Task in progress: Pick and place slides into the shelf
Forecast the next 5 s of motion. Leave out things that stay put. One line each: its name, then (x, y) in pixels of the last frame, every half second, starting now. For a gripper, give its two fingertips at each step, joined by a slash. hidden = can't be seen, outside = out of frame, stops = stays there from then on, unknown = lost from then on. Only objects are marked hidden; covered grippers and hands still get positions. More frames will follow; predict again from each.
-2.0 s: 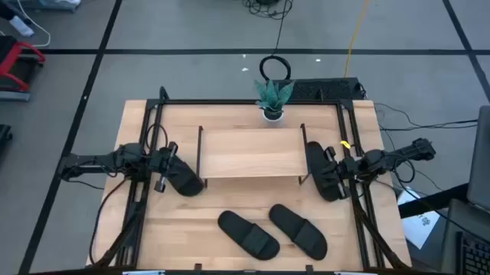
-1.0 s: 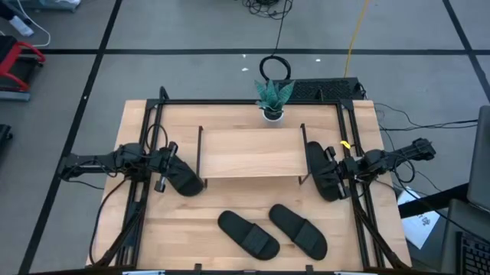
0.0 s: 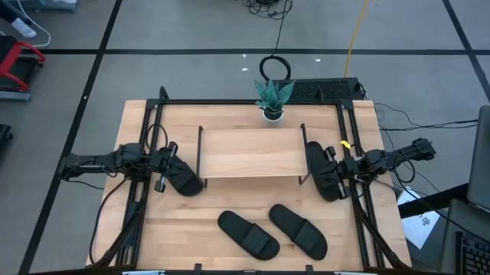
robot's left gripper: (190, 171)/(189, 172) (190, 171)/(189, 172) (190, 170)/(190, 171) (188, 163)/(187, 164) (188, 151)/(188, 152) (187, 147)/(187, 148) (186, 146)/(187, 147) (187, 146)/(187, 147) (188, 147)/(188, 148) stops
robot's right gripper: (311, 179)/(311, 179) (312, 178)/(312, 178) (312, 178)/(312, 178) (313, 173)/(313, 173) (327, 145)/(327, 145) (334, 133)/(334, 133) (339, 133)/(340, 132) (331, 128)/(333, 125) (329, 156)/(329, 155) (329, 163)/(329, 157) (329, 171)/(329, 162)

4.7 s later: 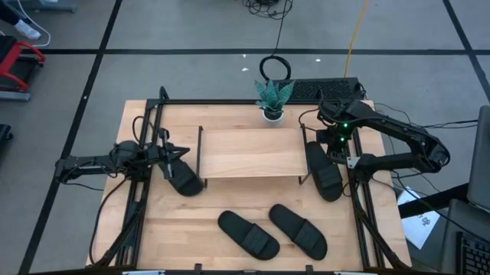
black slide sandal: (325, 171) (325, 171) (325, 169) (327, 166) (328, 163) (331, 147) (335, 128) (338, 108) (332, 99) (312, 122) (299, 145)
robot's right gripper: (328, 164)/(328, 156) (330, 174)/(330, 166) (331, 173)/(330, 165) (332, 177)/(331, 170) (335, 169)/(335, 169) (338, 155)/(338, 155) (339, 138)/(339, 138) (340, 119)/(340, 119) (334, 108)/(334, 108) (313, 139)/(313, 138) (302, 165)/(302, 165)

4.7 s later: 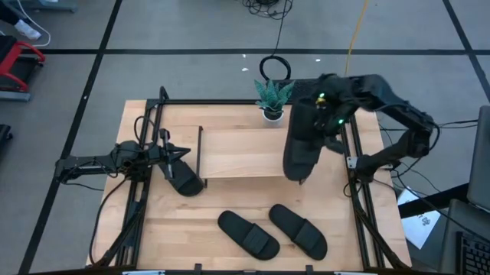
black slide sandal: (303, 138) (296, 149) (290, 161) (285, 167) (283, 167) (283, 160) (281, 159) (283, 153) stops
robot's right gripper: (309, 151)/(309, 151) (296, 171)/(295, 170) (288, 175)/(288, 175) (289, 179)/(289, 179) (286, 172)/(286, 172) (285, 165)/(285, 165) (282, 165)/(282, 165) (284, 157)/(284, 157) stops

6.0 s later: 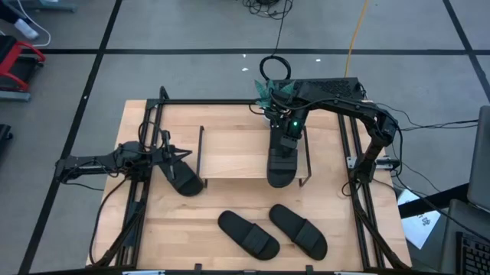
robot's left gripper: (192, 151)/(192, 153) (192, 152)/(192, 153) (192, 152)/(192, 153) (192, 151)/(192, 152) (191, 148)/(192, 149) (191, 146)/(191, 147) (191, 146)/(191, 147) (188, 143)/(188, 144) (167, 121)/(168, 121) (174, 131)/(174, 131) (170, 152)/(170, 152)
robot's right gripper: (282, 157)/(285, 152) (280, 156)/(283, 151) (282, 153)/(284, 148) (287, 145)/(289, 140) (303, 125)/(302, 119) (295, 133)/(295, 133) (306, 152)/(306, 152) (302, 163)/(302, 163) (308, 170)/(308, 170) (309, 169)/(309, 169) (312, 174)/(312, 174)

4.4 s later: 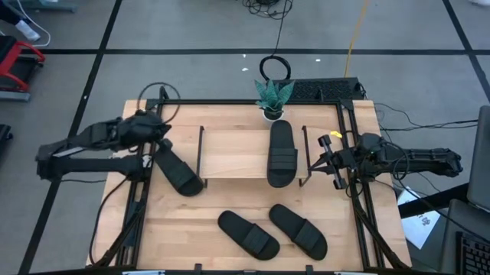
robot's left gripper: (171, 126)/(171, 127) (171, 147)/(171, 147) (171, 166)/(172, 166) (177, 163)/(183, 166) (175, 162)/(183, 169) (173, 169)/(182, 177) (184, 177)/(188, 184) (188, 184)/(188, 184) (184, 174)/(184, 174) (181, 181)/(181, 181) (171, 174)/(171, 174)

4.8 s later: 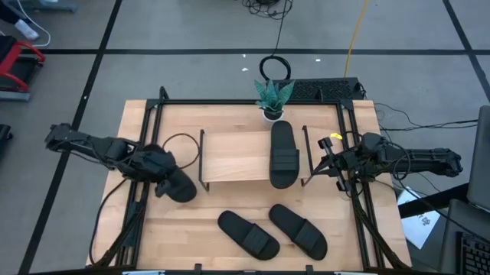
black slide sandal: (170, 174) (182, 154) (194, 133) (205, 118) (214, 126) (224, 133) (231, 141) (234, 148) (238, 151) stops
robot's left gripper: (177, 184)/(177, 184) (169, 166)/(169, 166) (191, 153)/(191, 153) (203, 132)/(203, 132) (209, 131)/(209, 131) (225, 148)/(225, 148) (227, 151)/(227, 151) (231, 160)/(231, 160) (236, 162)/(236, 162) stops

